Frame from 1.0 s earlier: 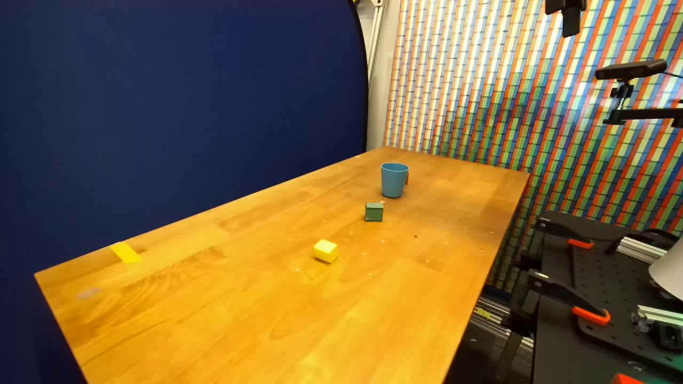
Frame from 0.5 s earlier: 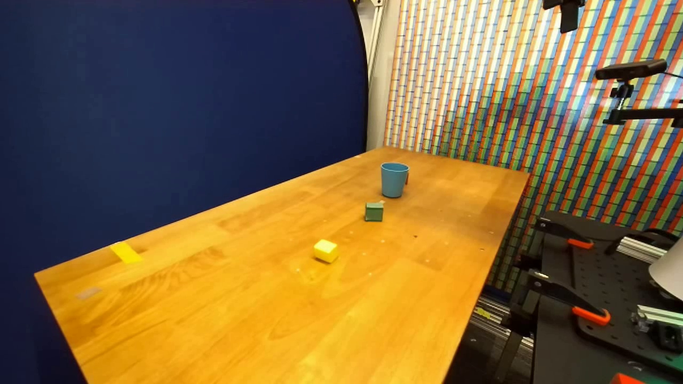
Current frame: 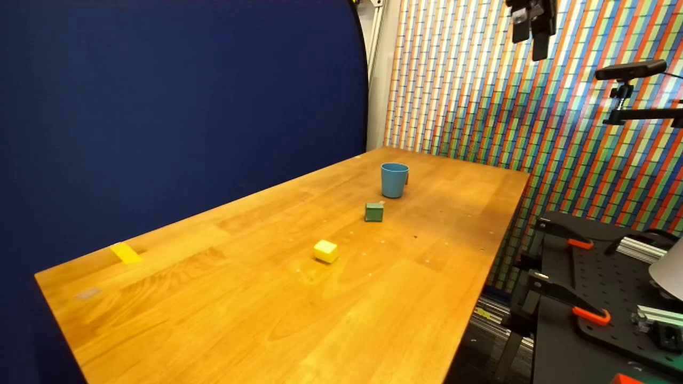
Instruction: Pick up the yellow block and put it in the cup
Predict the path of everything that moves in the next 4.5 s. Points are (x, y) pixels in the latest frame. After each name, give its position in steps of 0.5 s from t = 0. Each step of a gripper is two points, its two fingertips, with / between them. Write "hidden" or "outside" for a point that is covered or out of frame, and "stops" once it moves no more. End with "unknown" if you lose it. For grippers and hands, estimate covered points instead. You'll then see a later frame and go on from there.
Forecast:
yellow block: (326, 251) (326, 251) (326, 251) (326, 251) (328, 242) (331, 231) (336, 218) (362, 190) (387, 162) (400, 147)
black robot gripper: (520, 42)/(539, 60) (449, 125)/(467, 132) (401, 178)/(418, 175) (355, 229)/(371, 216) (340, 237)/(353, 224) (333, 235)/(343, 223) (330, 230)/(338, 219) (356, 201)/(364, 192) (381, 171)/(390, 165) (395, 156)/(403, 150)

